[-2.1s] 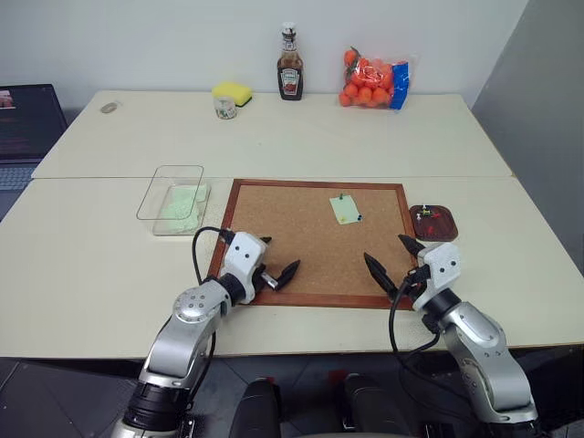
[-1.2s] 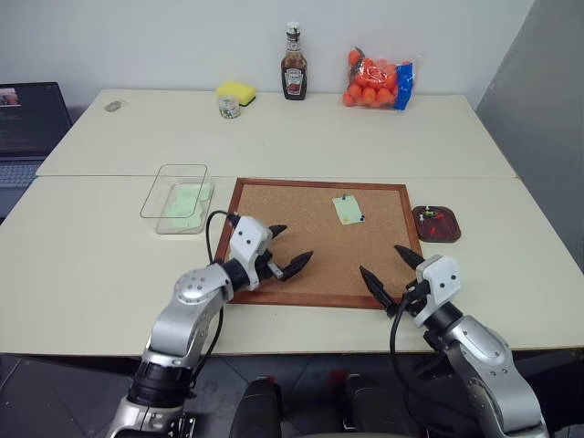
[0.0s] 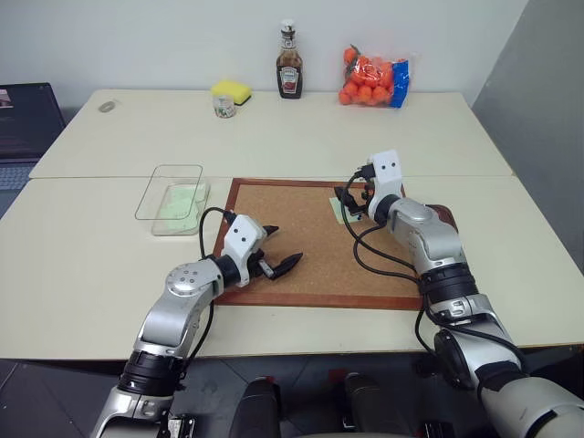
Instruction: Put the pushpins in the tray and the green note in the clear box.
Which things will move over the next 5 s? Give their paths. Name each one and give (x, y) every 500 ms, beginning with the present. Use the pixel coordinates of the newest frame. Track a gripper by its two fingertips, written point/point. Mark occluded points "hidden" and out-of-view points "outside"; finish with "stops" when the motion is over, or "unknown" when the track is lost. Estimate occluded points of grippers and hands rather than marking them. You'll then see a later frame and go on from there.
left gripper: (279, 227)/(303, 253) (286, 241)/(296, 254) (287, 245)/(289, 247) (287, 245)/(289, 247) (288, 245)/(289, 248) (289, 246)/(290, 249) (289, 248)/(291, 251) stops
right gripper: (334, 187)/(363, 178) (328, 181)/(359, 177) (322, 194)/(349, 191) (332, 193)/(346, 192) (338, 192)/(342, 191) (344, 174)/(348, 173) (365, 164)/(369, 162) (425, 194)/(429, 192) (432, 211)/(438, 208) (415, 210)/(429, 205) (353, 210)/(371, 203)

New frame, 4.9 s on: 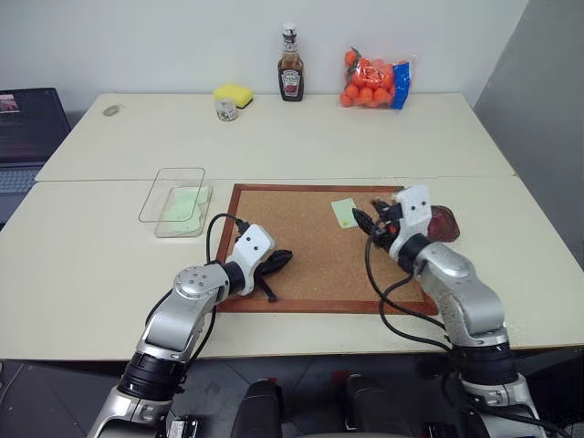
right gripper: (352, 208)/(371, 201) (355, 216)/(371, 213) (359, 218)/(363, 216) (362, 210)/(366, 208) (390, 197)/(393, 195) (429, 203)/(433, 201) (441, 220)/(446, 217) (420, 199)/(435, 196) (339, 212)/(364, 200) (333, 220)/(357, 210) (345, 222)/(349, 220)

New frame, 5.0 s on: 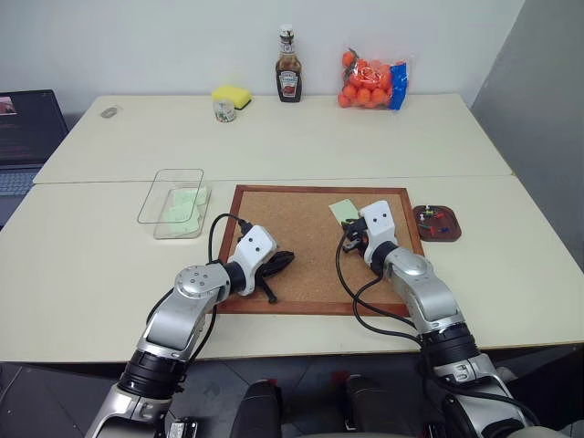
green paper note: (347, 214) (348, 214) (347, 191) (346, 193) (343, 193) (335, 194) (333, 197) (334, 198) (335, 199) (329, 201) (331, 203)
left gripper: (293, 253)/(295, 255) (293, 253)/(295, 255) (294, 253)/(296, 255) (291, 216)/(307, 221) (309, 183)/(327, 221) (319, 173)/(333, 207) (327, 188)/(332, 205) (330, 195)/(331, 199) (330, 196)/(331, 199) (323, 199)/(324, 202) (324, 202)/(326, 205)
right gripper: (345, 222)/(349, 220) (344, 219)/(348, 217) (342, 186)/(346, 183) (339, 191)/(342, 188) (336, 190)/(339, 187) (326, 190)/(328, 188) (327, 191)/(329, 188) (331, 186)/(334, 183) (336, 175)/(339, 172) (393, 191)/(397, 188) (433, 210)/(436, 208)

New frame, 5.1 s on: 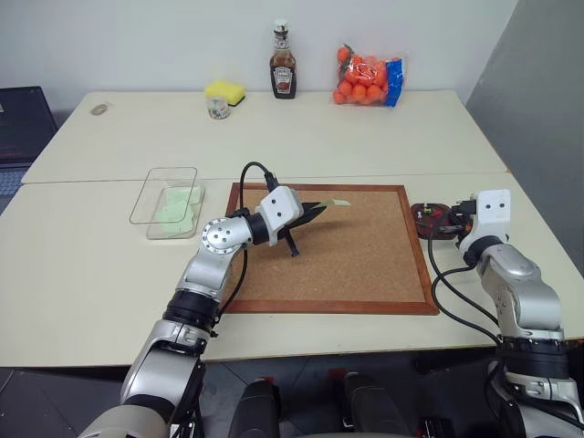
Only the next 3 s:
green paper note: (332, 203) (330, 202) (265, 186) (187, 168) (159, 172) (175, 198) (175, 199)
left gripper: (325, 203)/(327, 205) (324, 202)/(325, 205) (259, 190)/(262, 192) (182, 177)/(185, 178) (149, 176)/(156, 176) (161, 173)/(186, 173) (255, 171)/(279, 184)
right gripper: (439, 214)/(442, 211) (430, 214)/(441, 206) (376, 209)/(389, 196) (310, 202)/(322, 185) (282, 203)/(294, 183) (290, 202)/(303, 183) (349, 204)/(368, 192)

